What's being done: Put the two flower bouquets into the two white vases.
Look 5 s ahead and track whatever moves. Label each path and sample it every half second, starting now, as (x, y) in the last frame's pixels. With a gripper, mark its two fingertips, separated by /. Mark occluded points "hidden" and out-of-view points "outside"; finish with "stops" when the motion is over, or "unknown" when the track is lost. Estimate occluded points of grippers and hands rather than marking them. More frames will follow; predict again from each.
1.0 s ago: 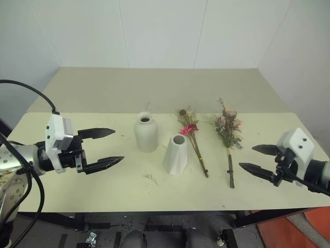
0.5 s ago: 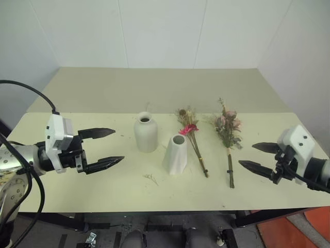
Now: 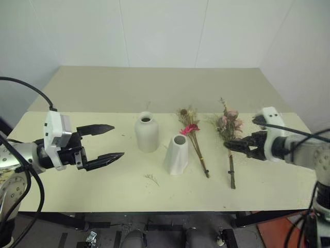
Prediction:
pale pink rose bouquet: (228, 134) (226, 134) (225, 134) (208, 67) (176, 28) (134, 30) (121, 34) (115, 53) (115, 69) (121, 75) (125, 81)
left gripper: (115, 127)/(125, 153) (114, 127)/(124, 152) (113, 126)/(124, 152) (111, 125)/(123, 150) (108, 125)/(121, 149) (103, 126)/(116, 150) (103, 126)/(116, 150) (103, 126)/(117, 150) (106, 124)/(119, 149) (110, 122)/(122, 147) (115, 120)/(125, 146)
right gripper: (229, 142)/(223, 144) (229, 145)/(225, 148) (229, 149)/(227, 152) (207, 87)/(203, 89) (174, 53)/(169, 54) (136, 62)/(131, 63) (129, 76)/(125, 78) (128, 90)/(123, 93) (151, 95)/(139, 101) (186, 99)/(170, 107) (220, 112)/(202, 121)

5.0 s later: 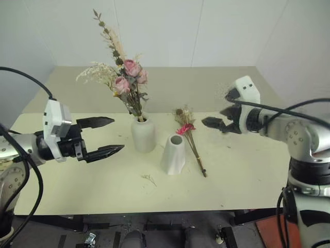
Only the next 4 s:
bright pink daisy bouquet: (189, 134) (187, 133) (188, 133) (196, 107) (216, 35) (179, 54) (174, 69) (174, 89) (173, 108)
left gripper: (115, 120)/(125, 146) (114, 121)/(124, 146) (115, 123)/(125, 148) (116, 122)/(126, 147) (123, 119)/(130, 146) (125, 120)/(131, 148) (125, 120)/(130, 148) (124, 121)/(130, 149) (123, 122)/(129, 150)
right gripper: (220, 112)/(202, 121) (196, 139)/(188, 145) (190, 143)/(187, 146) (198, 120)/(195, 122) (209, 62)/(205, 64) (177, 87)/(174, 89) (175, 105)/(172, 107) (191, 112)/(183, 120) (209, 118)/(195, 134)

